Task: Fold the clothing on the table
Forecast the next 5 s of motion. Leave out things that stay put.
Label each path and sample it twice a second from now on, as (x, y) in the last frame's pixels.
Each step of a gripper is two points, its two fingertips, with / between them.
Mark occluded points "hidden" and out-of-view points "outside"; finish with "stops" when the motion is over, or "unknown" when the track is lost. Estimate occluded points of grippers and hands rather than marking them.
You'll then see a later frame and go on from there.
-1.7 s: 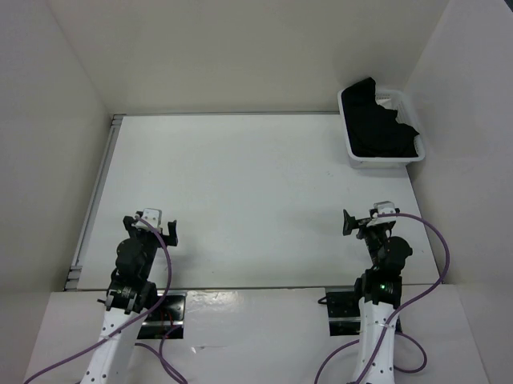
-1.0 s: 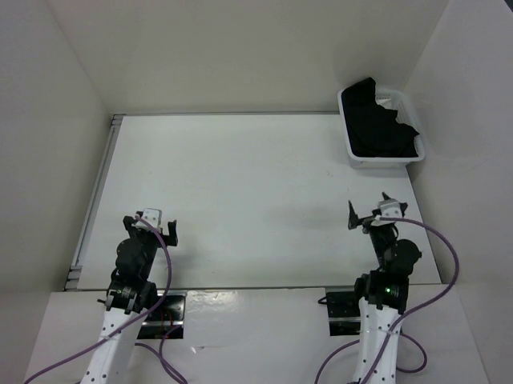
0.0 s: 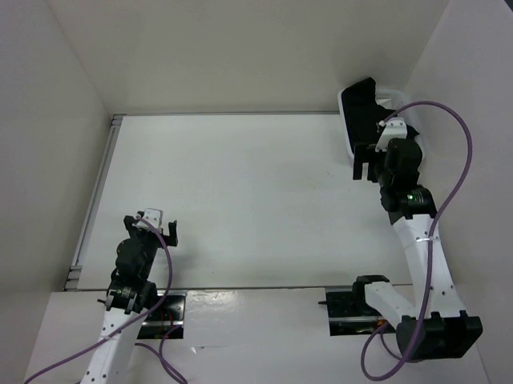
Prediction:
black pleated skirt: (374, 126) (374, 126) (374, 126) (374, 126) (374, 126) (361, 141) (326, 182) (281, 228) (260, 250) stops
robot's left gripper: (147, 215)/(176, 220) (98, 171)/(139, 176) (104, 146)/(140, 148) (126, 171)/(155, 168) (128, 173)/(158, 170) (129, 172)/(158, 169) (130, 170)/(159, 168) (134, 171)/(162, 170) (124, 173)/(154, 171) (115, 175)/(145, 172) (116, 176)/(145, 172)
robot's right gripper: (358, 162)/(390, 161) (353, 164)/(382, 165) (357, 139)/(384, 143) (365, 132)/(389, 135) (372, 142)/(376, 142) (388, 100)/(388, 100) (334, 99)/(334, 99) (323, 151)/(352, 141) (264, 199)/(280, 174) (246, 263)/(245, 233) (238, 273)/(235, 245)

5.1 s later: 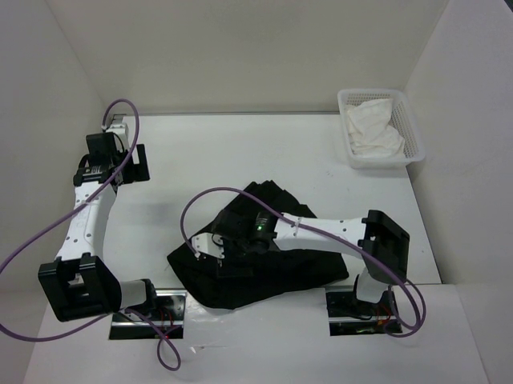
black pleated skirt: (260, 250) (259, 249) (263, 234) (277, 224) (282, 220) (282, 219) (278, 219) (273, 222) stops
robot's left gripper: (116, 176)/(145, 172) (117, 176)/(146, 172) (137, 174)/(164, 177) (174, 195)/(188, 209) (186, 209)/(190, 227) (191, 212)/(193, 230) (187, 202)/(190, 220) (200, 198)/(200, 218) (213, 208)/(210, 228) (202, 196)/(200, 215) (207, 211)/(202, 231)
robot's right gripper: (236, 272)/(233, 245) (235, 260)/(235, 259) (242, 189)/(242, 189) (263, 179)/(263, 179) (264, 174)/(264, 174) (270, 172)/(270, 172) (262, 173)/(262, 173) (255, 177)/(255, 177) (256, 174)/(256, 174) (259, 173)/(259, 173) (260, 173)/(260, 173)

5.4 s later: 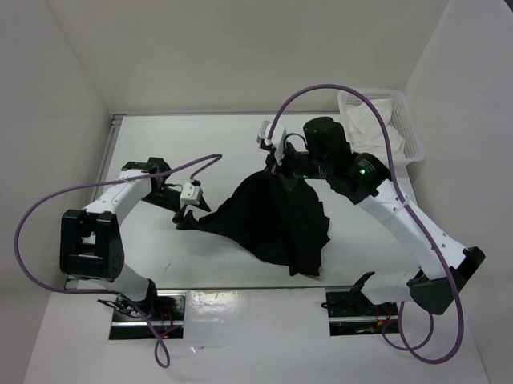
black pleated skirt: (274, 221) (275, 222) (278, 218) (279, 215) (272, 204) (256, 205) (250, 222) (262, 226) (272, 214) stops
robot's left gripper: (211, 211)/(207, 230) (219, 215)/(216, 232) (220, 220)/(217, 234) (219, 227)/(219, 227) (210, 181)/(210, 181) (198, 168)/(198, 168) (190, 187)/(190, 187) (199, 182)/(199, 182) (201, 167)/(209, 176) (191, 160)/(208, 170) (225, 153)/(234, 159)
robot's right gripper: (261, 173)/(261, 173) (262, 172)/(262, 172) (271, 166)/(271, 166) (273, 164)/(273, 164) (294, 148)/(294, 148) (293, 158)/(293, 158) (288, 177)/(288, 177) (286, 171)/(286, 171) (307, 156)/(307, 156) (308, 164)/(308, 164) (302, 164)/(302, 164)

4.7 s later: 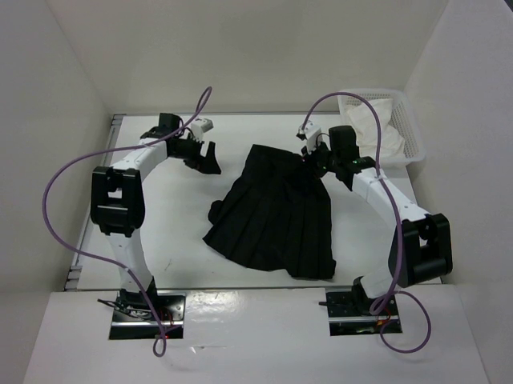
black pleated skirt: (276, 216) (275, 217) (274, 218) (270, 222) (269, 222) (269, 223) (270, 226) (257, 205) (246, 209) (234, 224) (241, 229)
robot's left gripper: (207, 164)/(221, 172) (235, 148)/(242, 155) (242, 165)/(248, 171) (243, 162)/(248, 169) (249, 169)/(254, 176) (254, 164)/(258, 169) (252, 175)/(252, 175) (210, 140)/(210, 140) (183, 169)/(183, 169) (176, 203)/(176, 203) (188, 180)/(188, 180)
robot's right gripper: (304, 165)/(304, 165) (300, 166)/(300, 166) (299, 168)/(299, 168) (290, 174)/(290, 174) (290, 174)/(290, 174) (286, 181)/(286, 181) (290, 179)/(290, 179) (301, 172)/(301, 172) (310, 167)/(310, 167) (307, 185)/(307, 185) (288, 182)/(288, 182)

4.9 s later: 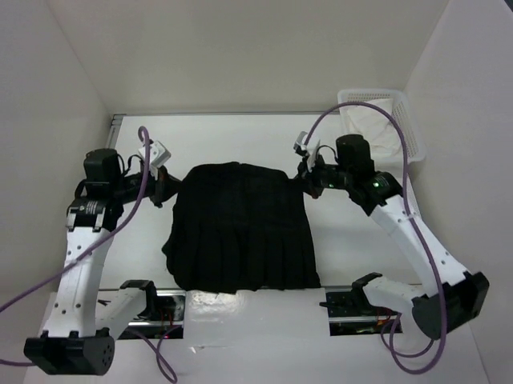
black pleated skirt: (240, 229) (245, 232) (245, 232) (245, 232) (245, 232) (245, 232) (245, 232) (246, 232) (245, 225) (241, 197) (242, 199)
robot's left gripper: (186, 184)/(186, 184) (192, 179)/(207, 190) (153, 157)/(180, 172) (145, 169)/(173, 180) (145, 168)/(173, 178) (145, 168)/(173, 178) (144, 168)/(172, 178) (144, 168)/(172, 178) (144, 168)/(172, 178) (143, 169)/(171, 178) (139, 168)/(169, 177)
robot's right gripper: (290, 182)/(290, 182) (281, 177)/(298, 162) (240, 174)/(256, 161) (246, 185)/(261, 177) (248, 187)/(263, 180) (256, 186)/(271, 180) (256, 190)/(270, 185) (258, 191)/(265, 189) (259, 190)/(259, 190) (244, 126)/(244, 126) (239, 122)/(239, 122)

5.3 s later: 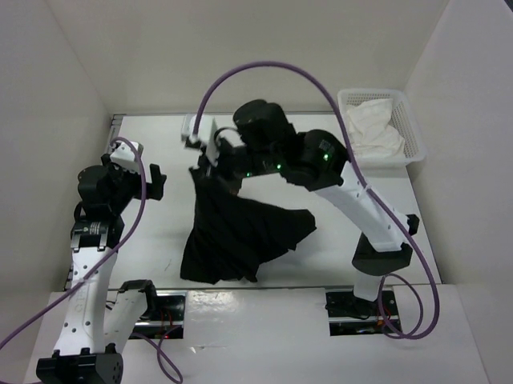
black pleated skirt: (236, 233) (241, 260) (253, 254) (259, 217) (258, 199) (265, 191) (270, 189) (266, 198) (267, 203) stops
robot's left gripper: (135, 168)/(165, 175) (129, 167)/(160, 173) (158, 175)/(181, 195) (190, 188)/(199, 214) (206, 190)/(209, 219) (210, 195)/(213, 222) (209, 183)/(216, 209) (206, 177)/(215, 202) (210, 178)/(216, 201) (217, 186)/(220, 203) (221, 184)/(221, 184)
robot's right gripper: (198, 180)/(198, 180) (213, 212)/(213, 212) (249, 179)/(249, 179) (260, 151)/(260, 151) (261, 136)/(261, 136) (270, 121)/(270, 121) (269, 124)/(269, 124) (269, 132)/(269, 132) (270, 134)/(270, 134) (269, 137)/(269, 137) (274, 140)/(274, 140)

